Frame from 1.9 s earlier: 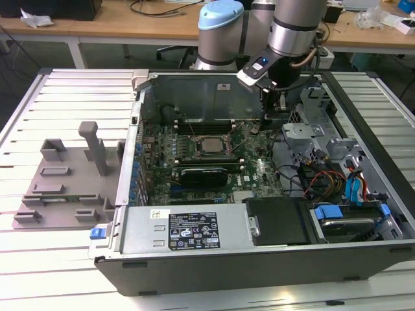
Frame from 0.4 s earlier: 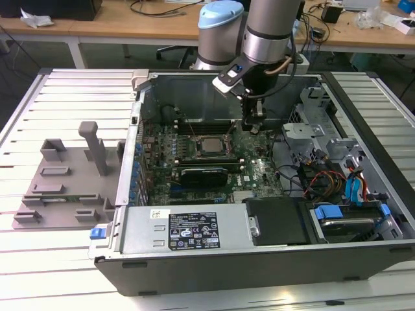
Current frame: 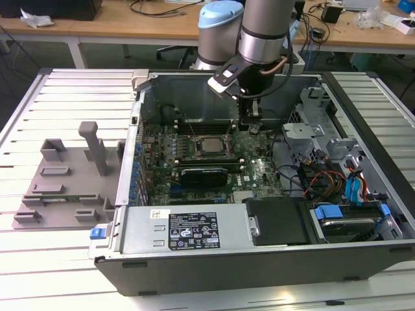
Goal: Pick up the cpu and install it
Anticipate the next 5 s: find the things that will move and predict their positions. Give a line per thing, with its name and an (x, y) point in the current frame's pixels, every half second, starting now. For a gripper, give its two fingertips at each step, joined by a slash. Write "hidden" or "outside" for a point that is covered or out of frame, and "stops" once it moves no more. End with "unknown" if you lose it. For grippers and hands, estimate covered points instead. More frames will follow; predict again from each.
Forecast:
metal CPU socket retention bracket: (230, 135) (228, 135) (226, 135) (217, 141) (214, 144) stops
gripper: (242, 131)/(242, 130) (239, 131)/(239, 131) (236, 131)/(236, 131) (233, 131)/(233, 131) (230, 132)/(230, 132) (223, 136)/(223, 136) (213, 140)/(213, 140) (208, 143)/(208, 143) (204, 145)/(204, 145) stops

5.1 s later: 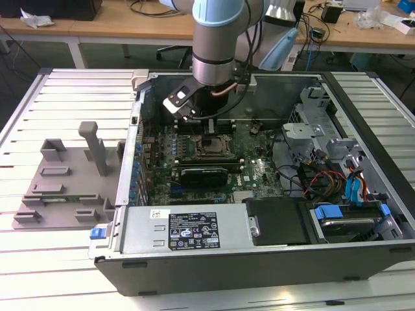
gripper: (205, 145)/(205, 144) (207, 142)/(207, 142) (208, 140)/(208, 139) (208, 134)/(208, 134) (209, 130)/(209, 130) (209, 129)/(209, 129) (209, 128)/(209, 127) (209, 125)/(209, 125) (210, 119)/(210, 119) (210, 115)/(210, 115) (210, 115)/(210, 115)

